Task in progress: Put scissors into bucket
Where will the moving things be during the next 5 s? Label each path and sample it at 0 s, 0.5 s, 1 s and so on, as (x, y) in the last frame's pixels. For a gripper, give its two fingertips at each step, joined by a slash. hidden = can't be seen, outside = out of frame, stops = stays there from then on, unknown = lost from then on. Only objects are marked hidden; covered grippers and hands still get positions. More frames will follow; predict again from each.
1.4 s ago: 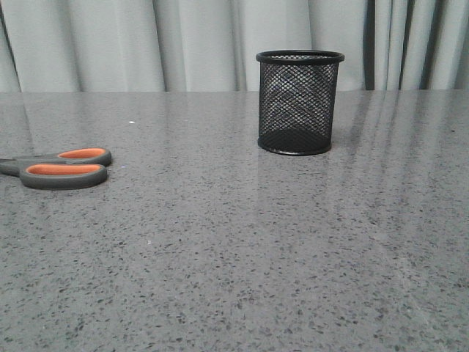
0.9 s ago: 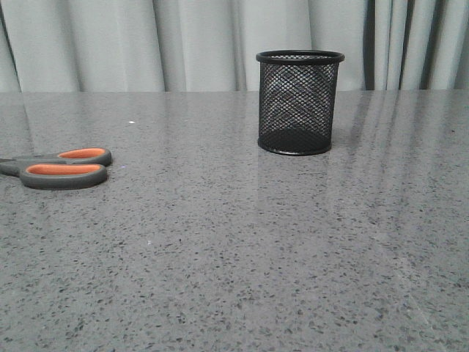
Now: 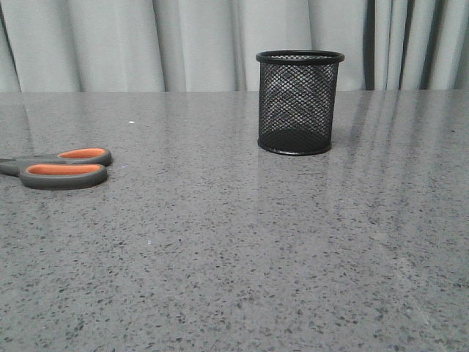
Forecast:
robot's left gripper: outside outside outside outside outside outside outside (4, 158)/outside (5, 162)/outside (0, 166)/outside outside

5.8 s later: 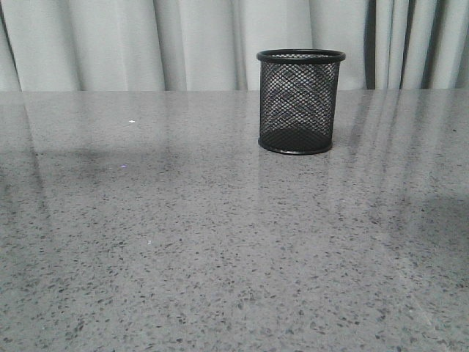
grey and orange scissors: hidden hidden hidden hidden hidden hidden (325, 10) (329, 13) (330, 16) (328, 19) (329, 32)

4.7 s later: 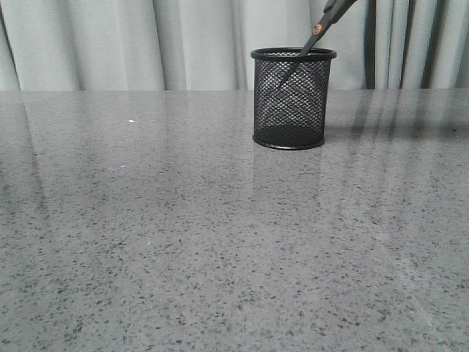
grey and orange scissors: (327, 21) (330, 39) (329, 46) stops

